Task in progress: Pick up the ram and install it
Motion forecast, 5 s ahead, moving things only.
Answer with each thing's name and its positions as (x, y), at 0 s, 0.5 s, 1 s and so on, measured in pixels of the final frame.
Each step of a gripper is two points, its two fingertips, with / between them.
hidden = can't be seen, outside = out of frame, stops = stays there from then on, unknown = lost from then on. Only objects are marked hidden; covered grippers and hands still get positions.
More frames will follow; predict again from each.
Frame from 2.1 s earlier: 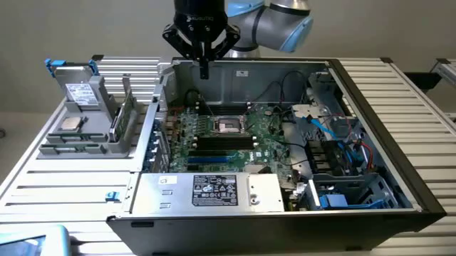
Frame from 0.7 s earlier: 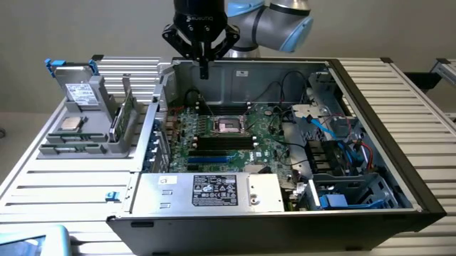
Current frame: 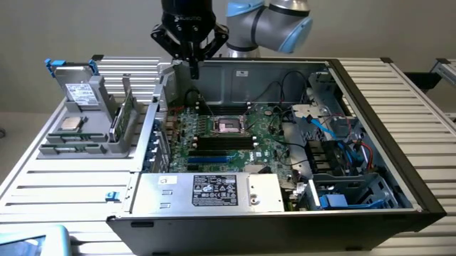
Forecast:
black two-finger gripper: (193, 78)/(197, 78) (181, 78)/(185, 78) (169, 78)/(173, 78) (156, 78)/(161, 78) (144, 78)/(149, 78) (133, 78)/(136, 78) (121, 78)/(124, 78) (108, 78)/(112, 78) (96, 78)/(100, 78) (84, 78)/(88, 78) (72, 78)/(75, 78)

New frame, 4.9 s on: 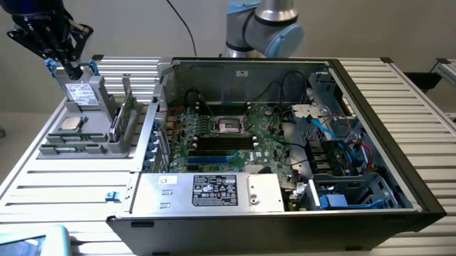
black two-finger gripper: (74, 78)/(78, 78) (62, 79)/(66, 79) (50, 79)/(53, 79) (47, 79)/(50, 79) (44, 79)/(48, 79) (41, 80)/(45, 80) stops

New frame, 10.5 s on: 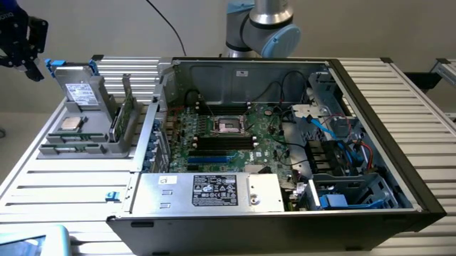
black two-finger gripper: (36, 80)/(39, 79) (36, 80)/(39, 79) (35, 80)/(38, 79) (34, 80)/(37, 78) (34, 80)/(37, 78) (33, 81)/(37, 78) (32, 82)/(38, 76) (30, 83)/(39, 75) (29, 85)/(41, 74) (31, 88)/(43, 77) (33, 92)/(45, 79)

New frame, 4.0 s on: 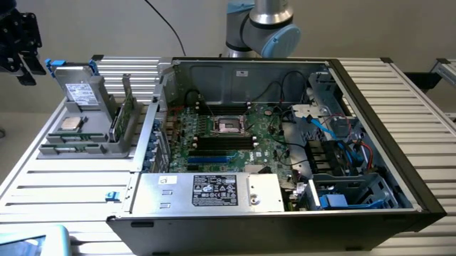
black two-finger gripper: (29, 85)/(41, 74) (31, 88)/(43, 77) (33, 92)/(45, 79) (35, 95)/(47, 82) (36, 99)/(48, 85) (39, 103)/(50, 89) (41, 107)/(52, 93) (43, 111)/(54, 97) (46, 115)/(57, 101) (49, 120)/(61, 106) (53, 125)/(64, 110)

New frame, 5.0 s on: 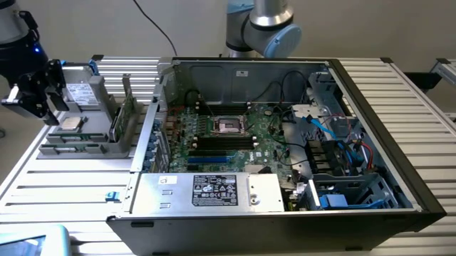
black two-finger gripper: (53, 125)/(64, 110) (56, 128)/(66, 113) (58, 132)/(68, 117) (59, 132)/(69, 118) (61, 135)/(71, 121) (64, 138)/(73, 124) (67, 141)/(76, 127) (69, 144)/(79, 130) (72, 146)/(81, 133) (74, 147)/(84, 135) (76, 149)/(86, 137)

